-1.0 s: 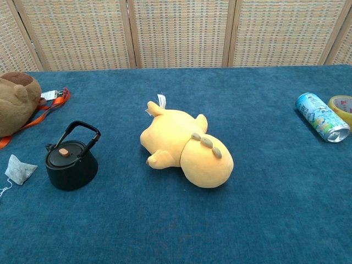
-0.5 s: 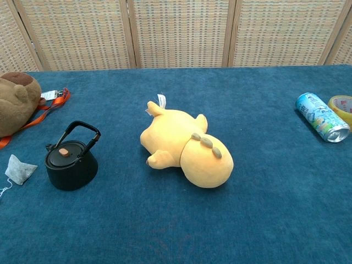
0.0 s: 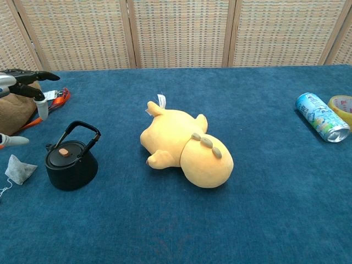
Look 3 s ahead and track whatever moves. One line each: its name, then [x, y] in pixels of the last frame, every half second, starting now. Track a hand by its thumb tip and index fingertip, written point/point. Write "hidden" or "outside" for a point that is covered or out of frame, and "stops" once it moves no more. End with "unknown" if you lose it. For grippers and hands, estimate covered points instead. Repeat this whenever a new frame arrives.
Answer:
black teapot lid with wooden knob: [64, 154] [64, 154] [64, 154] [64, 154] [63, 145] [30, 141] [9, 163]
five-fingered robot hand: [28, 141]/[44, 119] [50, 146]/[62, 134] [59, 153]/[70, 142] [62, 157]/[70, 148] [59, 146]/[65, 140] [25, 141]/[30, 135] [3, 164]/[8, 157]

